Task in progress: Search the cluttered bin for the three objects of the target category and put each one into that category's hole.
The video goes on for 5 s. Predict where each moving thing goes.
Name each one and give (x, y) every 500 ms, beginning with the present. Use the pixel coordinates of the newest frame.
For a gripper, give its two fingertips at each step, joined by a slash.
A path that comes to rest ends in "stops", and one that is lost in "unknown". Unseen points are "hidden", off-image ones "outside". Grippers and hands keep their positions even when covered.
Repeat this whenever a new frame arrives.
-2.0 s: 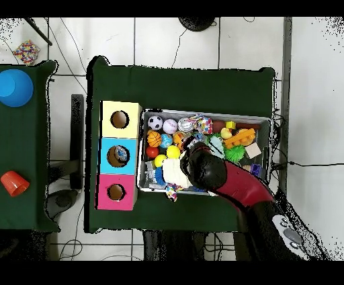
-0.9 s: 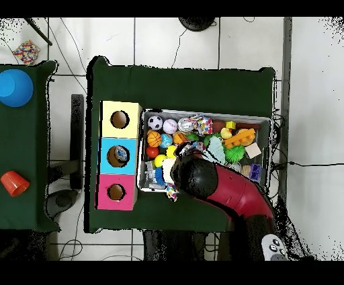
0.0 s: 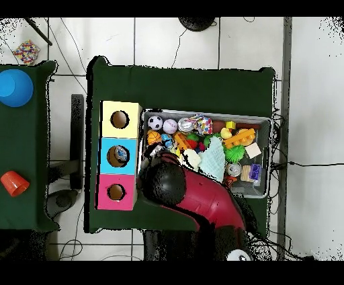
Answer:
clear plastic bottle: (166, 147) (147, 149) (138, 147) (136, 144) (133, 141) (128, 140) (110, 143) (90, 150) (86, 155) (85, 159) (85, 161)
gripper: (165, 148)/(169, 152) (145, 150)/(150, 153) (139, 146)/(143, 150) (136, 142)/(139, 146) (135, 136)/(139, 140) (131, 137)/(134, 141) (110, 146)/(114, 150) (93, 154)/(97, 158) (91, 159)/(95, 163) (90, 164)/(93, 168) (90, 166)/(94, 170)

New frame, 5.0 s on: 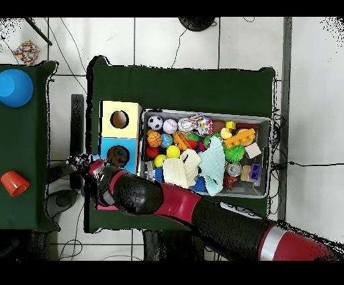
clear plastic bottle: (85, 161) (89, 162) (99, 159) (118, 156) stops
gripper: (90, 165)/(93, 170) (92, 167)/(96, 171) (93, 174)/(94, 175) (94, 176)/(94, 176) (97, 176)/(97, 176) (107, 182)/(107, 182) (125, 187)/(125, 187) (156, 173)/(157, 174) (162, 165)/(172, 172) (178, 163)/(186, 170) (184, 161)/(192, 169)

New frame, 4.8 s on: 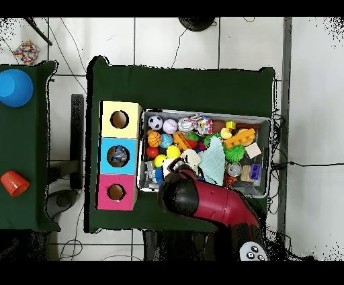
gripper: (185, 162)/(193, 169) (183, 162)/(191, 170) (185, 163)/(192, 171) (181, 164)/(189, 171) (181, 161)/(190, 167) (177, 157)/(187, 162) (174, 153)/(183, 158) (173, 153)/(182, 158) (169, 153)/(178, 158) stops

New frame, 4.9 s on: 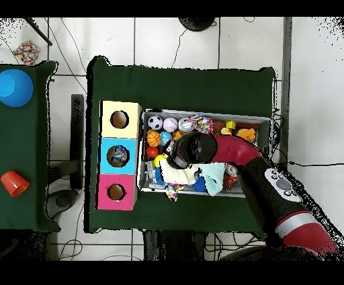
gripper: (168, 152)/(177, 157) (164, 154)/(172, 159) (157, 158)/(166, 163) (156, 158)/(164, 163) (148, 160)/(158, 164) (146, 160)/(156, 163) (149, 163)/(160, 166) (154, 163)/(165, 165) (160, 162)/(171, 165) (163, 163)/(174, 166) (171, 163)/(181, 166)

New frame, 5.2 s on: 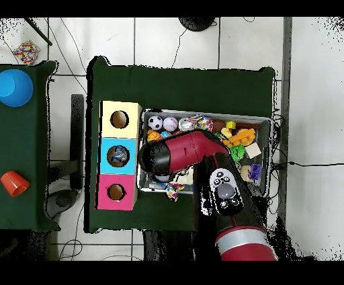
cream cloth: (180, 167) (180, 167) (181, 167) (181, 167) (181, 167) (182, 166) (187, 161) (191, 156) (190, 147) (188, 138) (186, 136)
gripper: (176, 165)/(186, 168) (175, 166)/(184, 168) (176, 167)/(185, 170) (179, 165)/(186, 167) (183, 166)/(183, 166) (186, 165)/(186, 165) (191, 162)/(191, 162) (199, 163)/(199, 163) (199, 155)/(199, 155) (197, 147)/(197, 147) (196, 144)/(196, 144)

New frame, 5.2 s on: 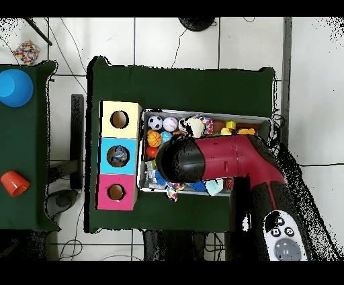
cream cloth: (185, 136) (183, 135) (180, 136) (177, 142) (175, 145) (172, 146) (170, 146) (169, 147) stops
gripper: (195, 144)/(195, 144) (189, 142)/(189, 142) (187, 141)/(187, 141) (182, 149)/(182, 149) (181, 151)/(181, 151) (175, 151)/(175, 151) (172, 152)/(172, 152) (171, 152)/(171, 152) (166, 150)/(176, 155) (166, 150)/(176, 155) (172, 150)/(182, 155)

